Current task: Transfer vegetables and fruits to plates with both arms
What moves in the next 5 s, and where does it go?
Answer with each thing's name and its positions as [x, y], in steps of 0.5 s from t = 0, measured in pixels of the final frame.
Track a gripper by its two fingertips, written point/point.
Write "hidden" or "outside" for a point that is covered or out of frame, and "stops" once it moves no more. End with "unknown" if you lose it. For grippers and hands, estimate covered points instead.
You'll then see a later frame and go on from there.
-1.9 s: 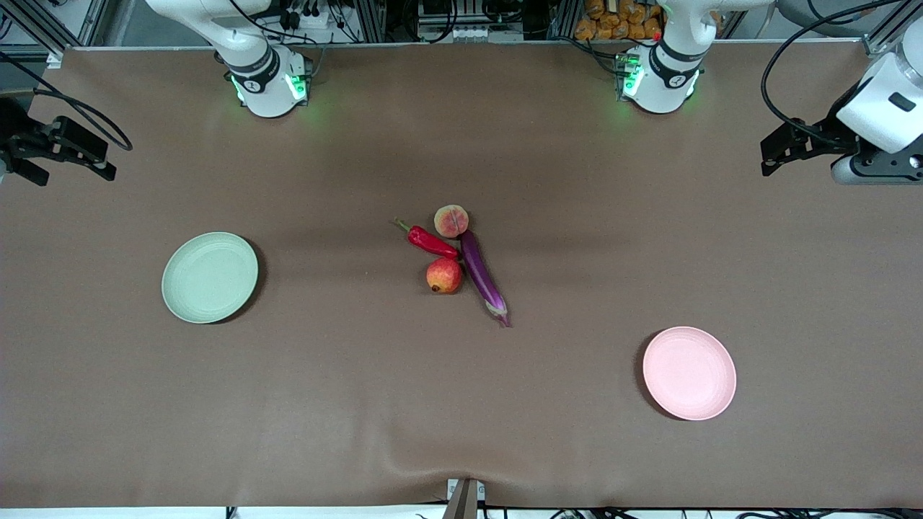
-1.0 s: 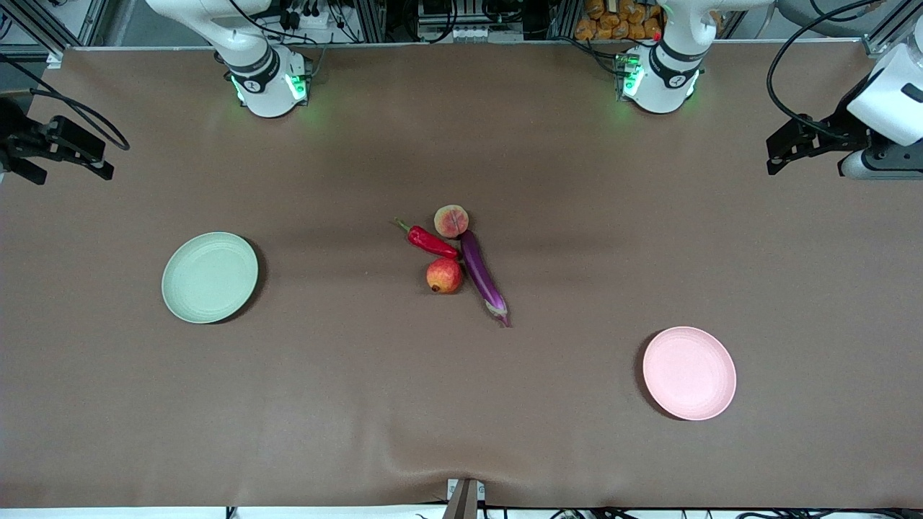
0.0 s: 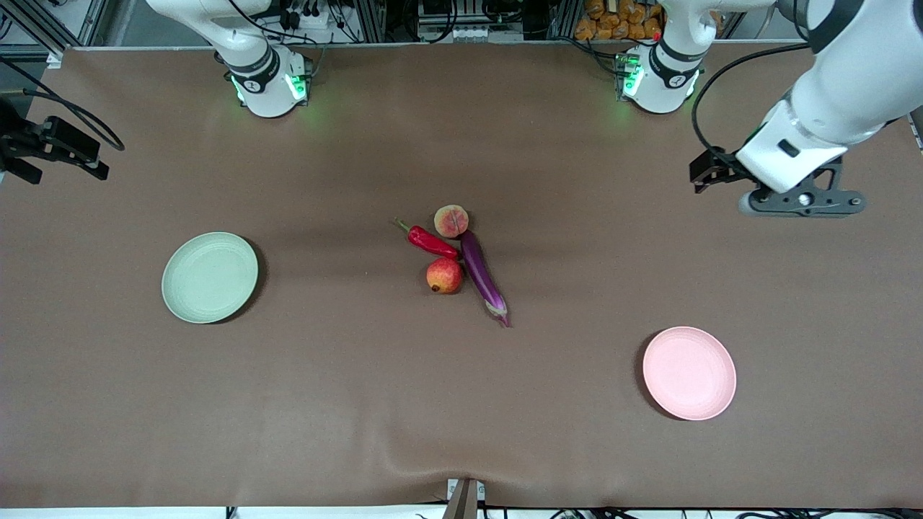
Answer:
purple eggplant: [483, 277] [483, 277] [483, 277] [483, 277] [483, 277] [483, 277] [483, 277] [493, 287] [550, 274] [623, 275] [687, 283]
robot's left gripper: [699, 189]/[759, 190] [643, 205]/[697, 203] [590, 257]/[637, 244] [500, 299]/[537, 277] [475, 306]/[506, 282] [469, 302]/[498, 280] [476, 302]/[500, 287] [486, 311]/[498, 303] [546, 300]/[561, 293] [618, 286]/[637, 283] [686, 302]/[706, 301]
robot's right gripper: [43, 179]/[105, 175] [44, 176]/[106, 172] [44, 176]/[105, 172] [45, 176]/[106, 172] [46, 174]/[108, 170] [47, 174]/[108, 169] [37, 174]/[97, 171] [61, 200]/[116, 199] [120, 215]/[168, 225] [250, 244]/[290, 264] [369, 277]/[407, 292]

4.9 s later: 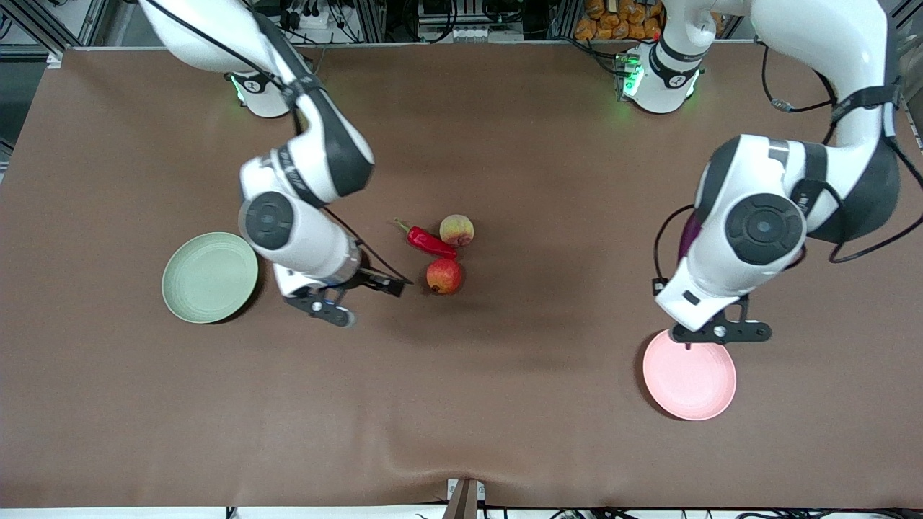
purple eggplant: [687, 278] [687, 312] [687, 346] [686, 379] [680, 382] stops
red pomegranate: [444, 275] [443, 276] [442, 277] [439, 278] [323, 272] [208, 266] [177, 261] stops
robot's left gripper: [678, 299]/[697, 299] [707, 357]/[725, 357] [689, 401]/[703, 396] [689, 404]/[702, 398] [688, 407]/[716, 392] [686, 409]/[721, 391] [678, 404]/[715, 387] [594, 344]/[637, 327] [496, 298]/[532, 273] [416, 268]/[444, 242] [400, 244]/[419, 215]
robot's right gripper: [357, 276]/[396, 291] [411, 266]/[447, 281] [422, 270]/[456, 286] [424, 276]/[451, 288] [297, 294]/[329, 308] [167, 277]/[198, 282] [164, 255]/[192, 259] [171, 257]/[198, 262] [154, 261]/[189, 266] [131, 258]/[169, 262] [124, 255]/[163, 259]

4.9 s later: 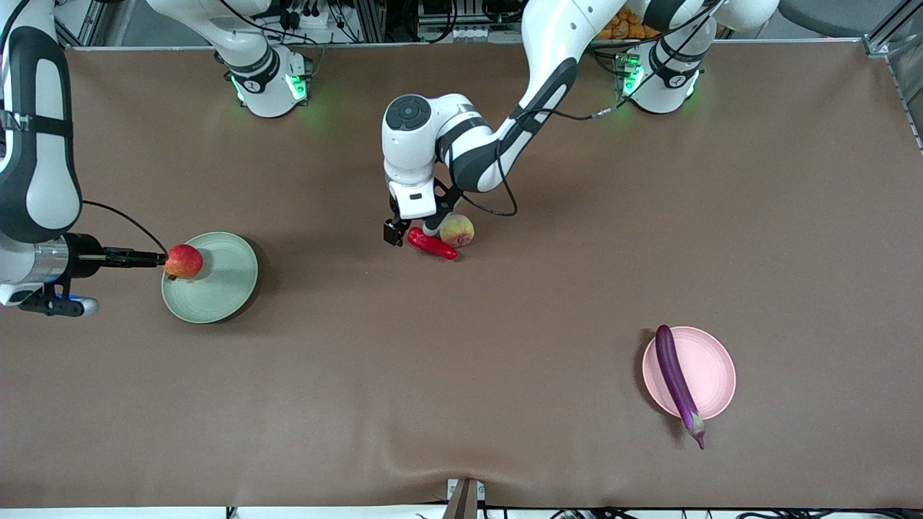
red chili pepper: [430, 242] [430, 242] [430, 242] [428, 244] [427, 250] [459, 261] [563, 300] [655, 344] [684, 353] [718, 362] [721, 372]
robot's left gripper: [398, 243]/[420, 216] [406, 254]/[420, 223] [411, 257]/[424, 227] [414, 258]/[425, 233] [402, 253]/[408, 240] [435, 268]/[441, 252] [541, 310]/[549, 292] [635, 345]/[648, 330] [661, 347]/[680, 340] [709, 353]/[729, 350] [707, 362]/[726, 359]
robot's right gripper: [124, 255]/[162, 259] [136, 255]/[175, 262] [141, 254]/[180, 262] [141, 253]/[181, 262] [148, 247]/[186, 256] [193, 244]/[229, 260] [317, 243]/[354, 261] [396, 234]/[430, 253] [425, 234]/[456, 255] [440, 218]/[470, 239] [441, 222]/[466, 240]

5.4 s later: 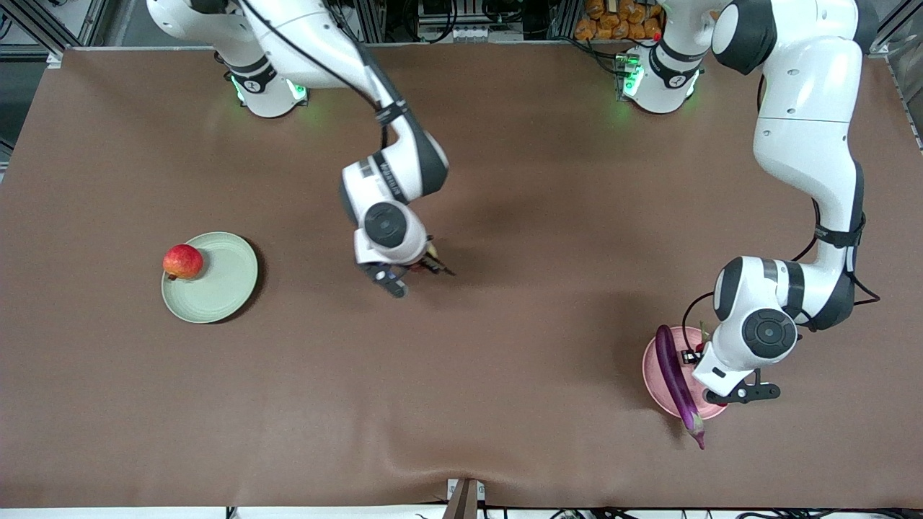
yellow-pink peach: [420, 252] [287, 268] [211, 268] [215, 264] [232, 260] stops
robot's left gripper: [699, 360]/[717, 358] [687, 364]/[728, 359] [694, 367]/[740, 361] [696, 318]/[747, 311] [725, 218]/[781, 222] [776, 179]/[838, 182] [802, 133]/[869, 132] [794, 145]/[858, 144] [793, 156]/[857, 156] stops
robot's right gripper: [406, 244]/[430, 264] [267, 265]/[298, 281] [184, 266]/[216, 276] [185, 267]/[215, 276] [186, 268]/[222, 279] [166, 288]/[208, 296] [101, 272]/[149, 279] [23, 218]/[70, 218] outside/[28, 161] outside/[57, 154] [12, 134]/[77, 133]

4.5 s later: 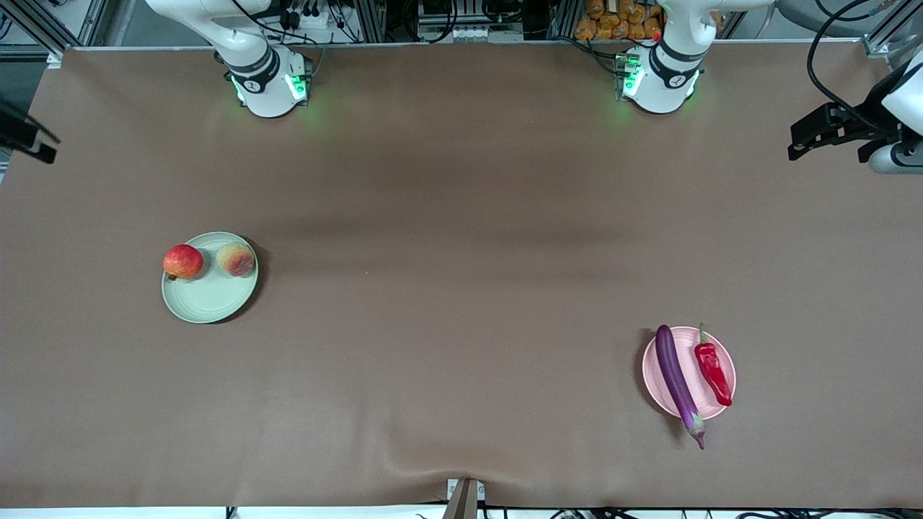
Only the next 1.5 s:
robot's right gripper: outside/[54, 156] [10, 132]/[74, 132] [16, 148]/[83, 142] [29, 163]/[93, 155]

